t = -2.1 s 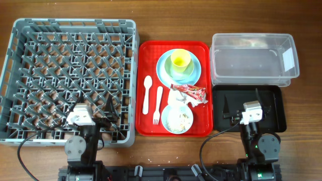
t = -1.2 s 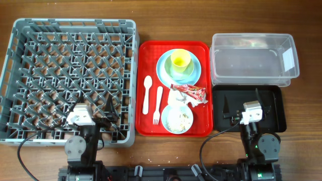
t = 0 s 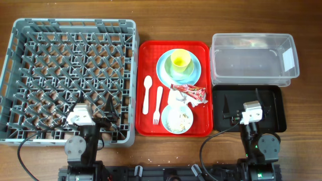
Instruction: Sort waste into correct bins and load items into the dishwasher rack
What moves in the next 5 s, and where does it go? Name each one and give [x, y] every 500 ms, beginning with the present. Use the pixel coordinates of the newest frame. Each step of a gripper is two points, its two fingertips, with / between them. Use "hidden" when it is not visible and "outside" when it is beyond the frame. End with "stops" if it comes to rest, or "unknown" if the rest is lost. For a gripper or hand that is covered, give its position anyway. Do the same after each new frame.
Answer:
light blue bowl: [177, 118] [177, 118] [177, 118] [177, 118] [177, 118] [178, 119] [181, 119] [184, 120] stops
rice and food scraps: [178, 122] [178, 122] [178, 122] [178, 122] [178, 122] [179, 123] [181, 123] [184, 123] stops
robot's left gripper: [82, 96]/[108, 95] [82, 96]/[108, 95] [77, 90]/[105, 90] [100, 61]/[124, 59] [159, 89]/[161, 89] [155, 102]/[155, 102] [172, 106]/[172, 106] [153, 103]/[162, 104] [156, 103]/[157, 103] [133, 75]/[134, 75] [120, 77]/[120, 77]

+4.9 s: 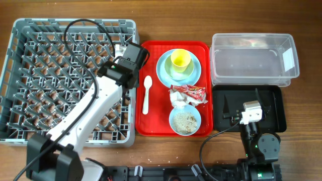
white plastic spoon: [147, 94] [147, 94] [147, 94] [148, 94] [153, 95] [154, 97] hidden [110, 87] hidden [109, 88] hidden
light blue bowl: [185, 120] [185, 120] [185, 120] [185, 120] [185, 120] [185, 120] [185, 120] [185, 120] [185, 120] [185, 120] [178, 118]
robot's left gripper: [120, 76]/[120, 76] [121, 81]/[121, 81] [128, 66]/[138, 67] [145, 94]/[152, 94] [153, 95]/[154, 95] [153, 91]/[153, 91] [103, 77]/[103, 77] [103, 75]/[114, 76] [125, 83]/[150, 80] [150, 97]/[153, 97] [171, 116]/[173, 116]

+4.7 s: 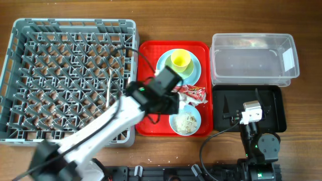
light blue bowl: [185, 120] [174, 117] [166, 115] stops
red snack wrapper: [190, 92] [190, 93] [190, 93] [190, 93] [190, 93] [191, 95] [191, 95] [190, 95] [189, 97] [188, 100] hidden
rice and food scraps: [185, 123] [175, 120] [167, 118] stops
robot's left gripper: [171, 106]/[172, 106] [156, 115]/[156, 115] [111, 77]/[139, 68] [98, 79]/[127, 68] stops
robot's right gripper: [226, 95]/[255, 89] [226, 95]/[255, 89] [221, 95]/[250, 86] [226, 130]/[253, 110] [211, 102]/[215, 100] [187, 93]/[198, 90] [192, 82]/[200, 79] [192, 93]/[192, 93] [181, 95]/[188, 91] [185, 98]/[185, 98] [236, 63]/[236, 63]

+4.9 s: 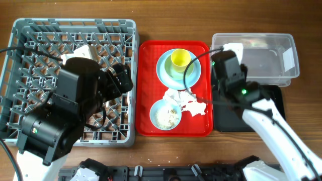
light blue bowl: [166, 115] [166, 115] [166, 115] [165, 115] [164, 117] [164, 117] [164, 117] [164, 117] [164, 117] [164, 117] [174, 110]
crumpled white napkin: [184, 101] [184, 101] [184, 101] [184, 100] [184, 99] [184, 100] [185, 102] [194, 90] [228, 67] stops
rice and food scraps: [167, 118] [167, 118] [167, 118] [166, 119] [165, 120] [165, 120] [165, 120] [165, 120] [165, 120] [165, 120] [175, 114]
robot's right gripper: [227, 66]/[227, 66] [227, 55]/[253, 61] [181, 100]/[194, 105] [180, 101]/[192, 109] [190, 98]/[191, 99] [178, 91]/[198, 101] [183, 100]/[195, 101] [199, 72]/[200, 72] [226, 58]/[248, 63] [160, 116]/[160, 115] [194, 99]/[194, 99]

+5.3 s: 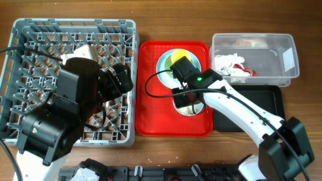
light blue bowl: [189, 100] [192, 108] [195, 112] [210, 108] [224, 102] [232, 99] [239, 95] [227, 98] [201, 105] [176, 113] [166, 116]
rice and food scraps: [190, 104] [193, 111] [195, 115] [211, 112] [225, 109] [233, 110] [241, 111] [244, 112] stops
robot's right gripper: [177, 100]/[186, 98] [176, 115]/[180, 114] [180, 116]/[180, 116] [189, 110]/[189, 110] [232, 95]/[232, 95] [249, 92]/[249, 92] [251, 90]/[251, 90] [247, 92]/[247, 92] [169, 112]/[169, 112] [163, 106]/[176, 102] [239, 89]/[264, 103]

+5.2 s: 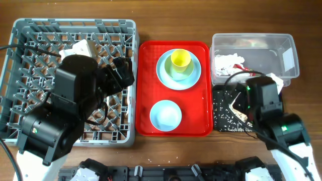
yellow cup: [181, 60] [181, 60] [183, 60] [182, 59] [180, 56] [178, 51] [141, 37] [115, 41] [109, 47] [108, 49] [108, 49]
robot's left gripper: [100, 72]/[128, 61] [140, 80]/[167, 74] [178, 69]/[183, 70] [188, 59]/[196, 61] [185, 62]/[190, 63] [187, 52]/[187, 52] [120, 14]/[120, 14] [104, 37]/[104, 37] [94, 41]/[90, 28] [93, 41]/[110, 29] [118, 47]/[118, 47]
robot's right gripper: [235, 89]/[260, 103] [222, 78]/[246, 90] [236, 70]/[260, 85] [242, 71]/[265, 86] stops

